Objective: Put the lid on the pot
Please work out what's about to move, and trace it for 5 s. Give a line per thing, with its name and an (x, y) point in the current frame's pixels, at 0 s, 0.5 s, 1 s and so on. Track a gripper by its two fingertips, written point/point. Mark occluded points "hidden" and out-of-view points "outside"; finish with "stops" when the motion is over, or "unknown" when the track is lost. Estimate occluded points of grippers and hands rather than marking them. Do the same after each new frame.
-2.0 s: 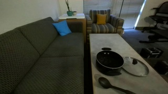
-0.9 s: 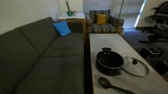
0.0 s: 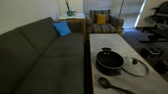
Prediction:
gripper: outside outside outside outside outside outside outside/(161, 36) (167, 40)/(157, 37) (167, 40)/(157, 37) (167, 39)/(154, 37) (167, 42)/(154, 42)

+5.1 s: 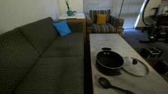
gripper: (166, 43)/(153, 42) (158, 49)/(146, 49) (156, 49)/(144, 48) (144, 58)/(133, 58) (147, 59)/(135, 59) (145, 58)/(134, 58) (143, 59)/(132, 59) (141, 58)/(130, 57) (143, 61)/(132, 60) (143, 62)/(133, 61) (139, 63)/(134, 63)

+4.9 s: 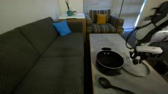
glass lid with black knob: (136, 67) (136, 67) (136, 64) (136, 60) (137, 55) (137, 51) (136, 49) (131, 48) (125, 49) (117, 52) (110, 56)
gripper: (140, 63)/(134, 62) (139, 63)/(134, 63) (139, 61)/(134, 61) (138, 56)/(134, 56) (139, 51)/(134, 51) (145, 45)/(140, 45) (141, 42)/(136, 43) (134, 42)/(129, 43) (127, 43)/(123, 44) (120, 47)/(116, 48) (112, 51)/(108, 52)

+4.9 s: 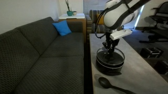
glass lid with black knob: (111, 56) (108, 56) (108, 56) (109, 57) (110, 58) (115, 60) (118, 60) (122, 62) (122, 62) (121, 61) (117, 57)
black cooking pot: (109, 62) (109, 62) (109, 62) (109, 63) (110, 63) (114, 65) (117, 65) (121, 67) (121, 67) (120, 66) (116, 62)
gripper: (113, 50)/(109, 52) (110, 51)/(107, 52) (110, 51)/(107, 52) (111, 52)/(108, 53) (113, 53)/(109, 55) (118, 55)/(114, 56) (121, 55)/(117, 56) (126, 57)/(122, 58) (131, 56)/(123, 60) (131, 55)/(122, 59) (124, 51)/(115, 55)

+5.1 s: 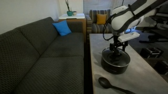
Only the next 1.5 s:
gripper: (123, 51)/(114, 54) (121, 51)/(112, 52) (121, 52)/(112, 52) (123, 49)/(114, 50)

